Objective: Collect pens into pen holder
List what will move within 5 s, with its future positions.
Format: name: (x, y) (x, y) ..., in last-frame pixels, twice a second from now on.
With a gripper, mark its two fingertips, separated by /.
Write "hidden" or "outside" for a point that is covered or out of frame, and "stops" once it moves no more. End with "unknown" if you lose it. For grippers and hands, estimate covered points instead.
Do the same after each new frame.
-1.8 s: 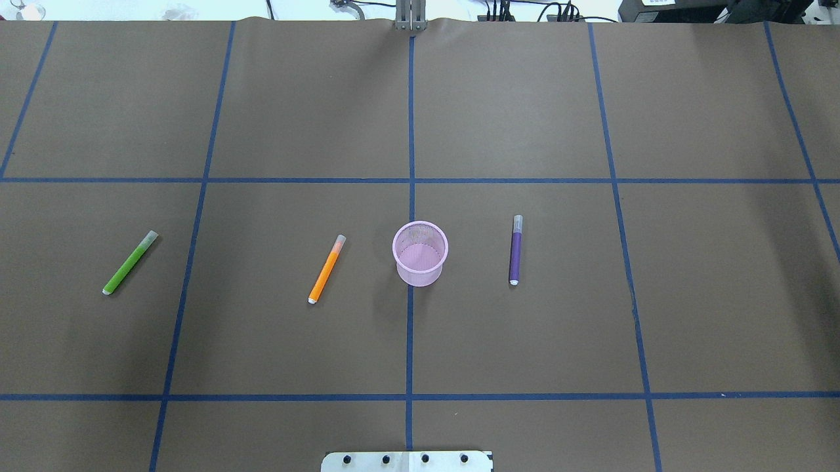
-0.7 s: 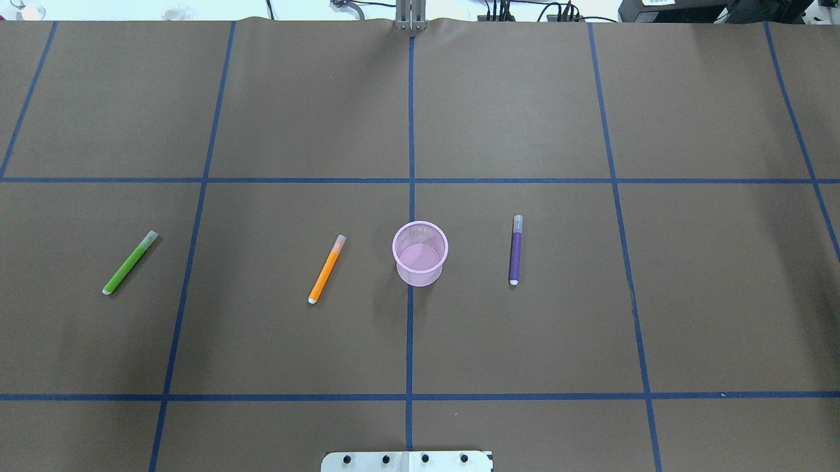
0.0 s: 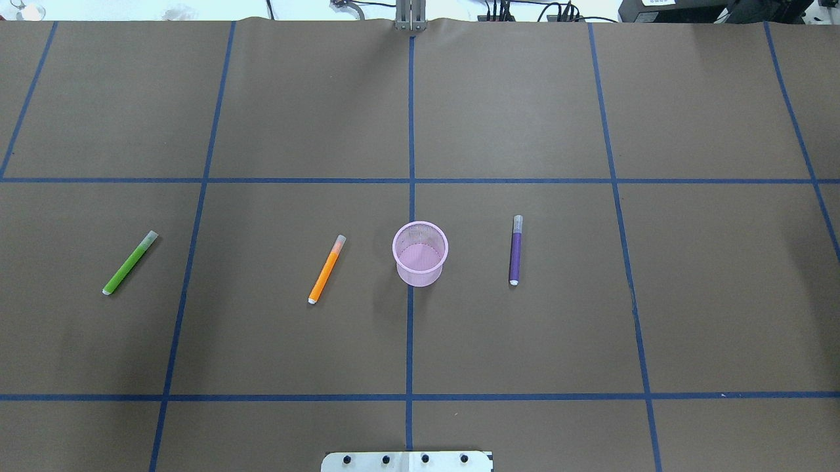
yellow pen: hidden hidden hidden hidden hidden (835, 211) (741, 174) (600, 144) (480, 154) (442, 188) (435, 214)
robot's left gripper: outside outside outside outside outside outside outside outside outside/(6, 188) outside/(17, 184) outside/(34, 183)
robot's right gripper: outside outside outside outside outside (836, 211)/outside (762, 157)/(770, 158) (598, 131)/(606, 134) (479, 141)/(487, 144) (441, 178)/(450, 181) (435, 201)/(444, 203)

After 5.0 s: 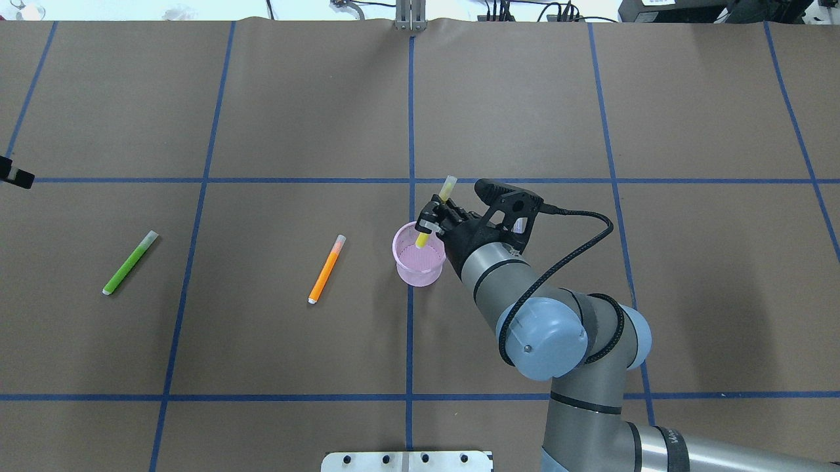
yellow pen: (436, 212) (427, 230) (420, 243) stops
green pen: (130, 264) (130, 264) (130, 264) (130, 264) (130, 264) (130, 264) (130, 264) (130, 264) (132, 263) (165, 255) (237, 228)
robot's left gripper: outside/(30, 183) (39, 188)/(85, 199) (103, 203)/(145, 220) (122, 211)/(159, 230) (123, 215)/(157, 234) (123, 226)/(153, 242) (126, 230)/(154, 245) (131, 238)/(156, 252) (140, 249)/(149, 254) (171, 241)/(177, 245) (245, 197)/(251, 201)
robot's right gripper: (435, 200)/(444, 202) (419, 198)/(454, 207) (442, 192)/(490, 205) (512, 173)/(557, 190) (557, 169)/(601, 187) (573, 167)/(617, 187) (607, 169)/(652, 184) (648, 161)/(694, 173) (650, 161)/(695, 172) (653, 159)/(698, 171) (659, 161)/(705, 173)

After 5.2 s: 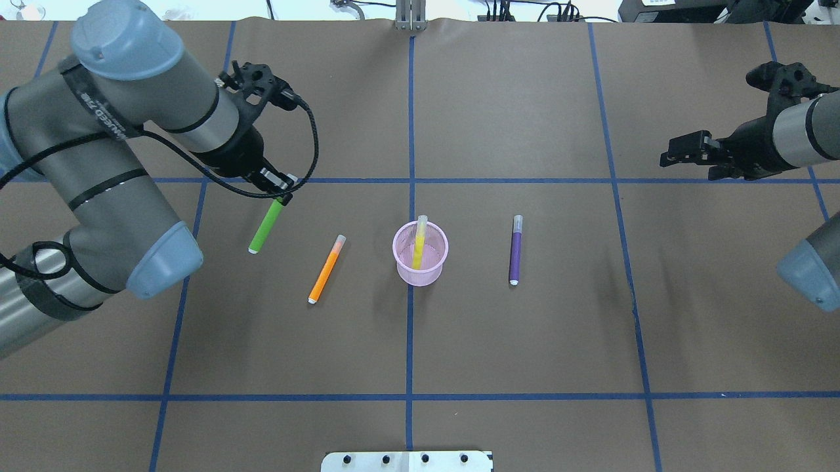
green pen: (273, 215) (364, 205) (402, 209) (423, 213) (427, 227) (425, 243) stops
robot's left gripper: (291, 195)/(298, 200) (371, 185)/(379, 191) (409, 193)/(418, 198) (429, 191)/(438, 196) (426, 193)/(451, 207) (373, 182)/(425, 207) (324, 175)/(378, 185) (288, 187)/(343, 194) (281, 198)/(336, 204) stops
robot's right gripper: (664, 162)/(709, 174) (671, 164)/(717, 176) (673, 165)/(719, 177) (675, 166)/(720, 178) (674, 167)/(719, 179) (598, 195)/(643, 205) (524, 230)/(572, 237) (513, 243)/(561, 242) (502, 245)/(544, 245) (503, 246)/(532, 246) (513, 248)/(525, 247)

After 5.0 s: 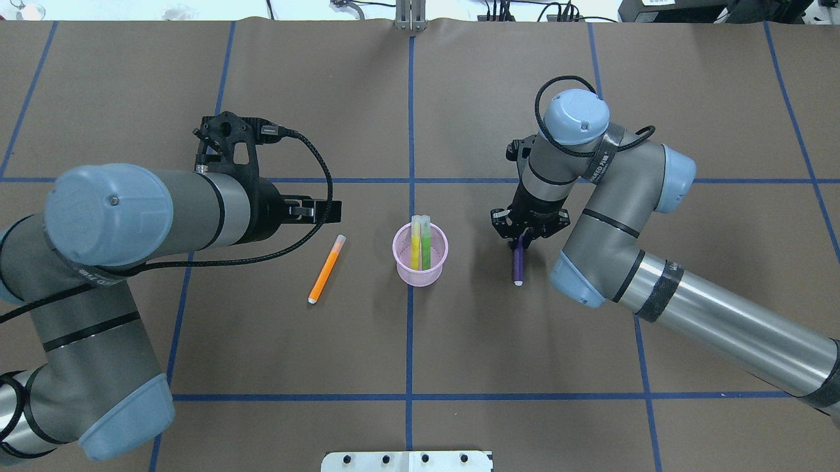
purple pen: (518, 250) (518, 234) (493, 217) (461, 207) (428, 206) (429, 216) (431, 256) stops
robot's left gripper: (282, 204)/(336, 209) (282, 203)/(336, 208) (267, 209)/(321, 215) (259, 215)/(312, 221) (260, 216)/(313, 223) (261, 215)/(313, 223) (261, 214)/(314, 223) (267, 218)/(319, 226) (281, 223)/(326, 247) (302, 244)/(344, 267) (303, 255)/(346, 274)
robot's right gripper: (513, 248)/(524, 247) (513, 231)/(522, 231) (494, 205)/(504, 205) (451, 194)/(461, 194) (424, 199)/(435, 201) (428, 201)/(438, 203) (429, 205)/(446, 208) (435, 204)/(484, 212) (520, 173)/(571, 184) (585, 167)/(636, 174) (615, 172)/(666, 178)

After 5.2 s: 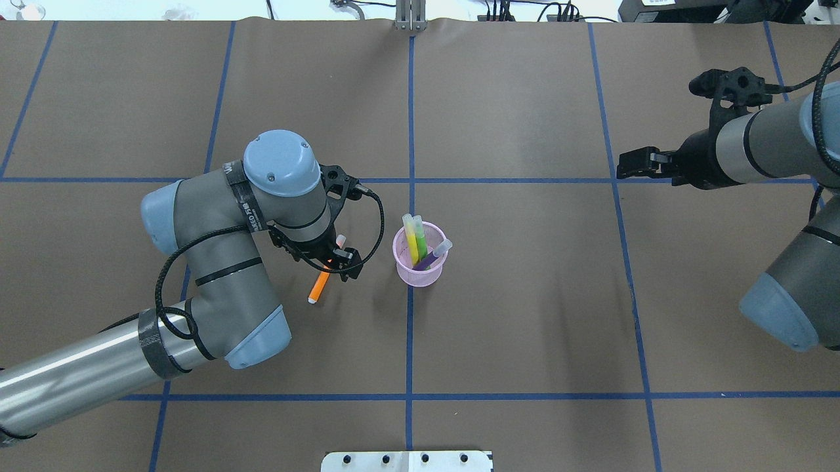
robot's left gripper: (303, 257)/(346, 277) (312, 252)/(339, 266) (318, 250)/(344, 263) (326, 253)/(339, 259) (331, 254)/(335, 256) (333, 232)/(333, 233) (317, 237)/(339, 246) (318, 249)/(342, 260) (319, 253)/(340, 263) stops

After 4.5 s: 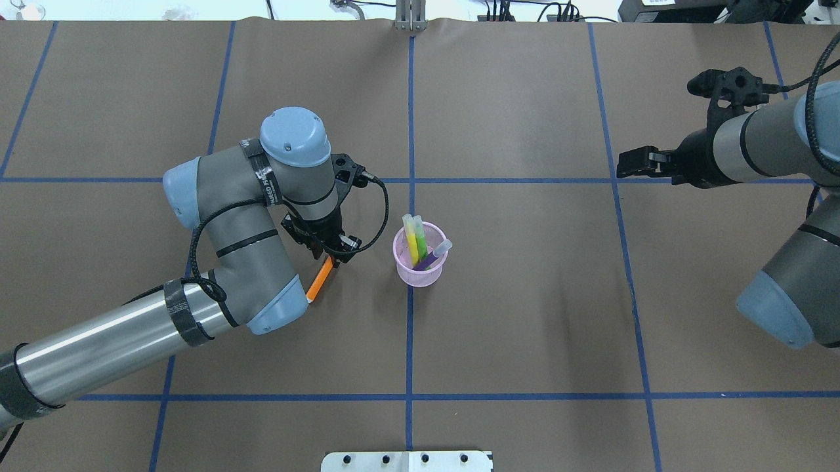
orange pen: (325, 269) (325, 269) (324, 268) (335, 249) (380, 202) (426, 195) (428, 227) (427, 256) stops
robot's left gripper: (319, 256)/(338, 264) (321, 258)/(336, 265) (326, 260)/(334, 264) (337, 237)/(345, 240) (379, 191)/(388, 195) (426, 185)/(436, 190) (432, 198)/(441, 203) (422, 200)/(448, 213) (364, 180)/(415, 204) (194, 165)/(244, 179) (33, 155)/(84, 171)
robot's right gripper: (620, 173)/(671, 179) (620, 173)/(671, 179) (620, 173)/(671, 179) (621, 172)/(672, 178) (622, 172)/(673, 177) (621, 171)/(672, 177) (621, 171)/(672, 177) (621, 171)/(672, 177) (638, 166)/(690, 171) (743, 156)/(796, 151) outside

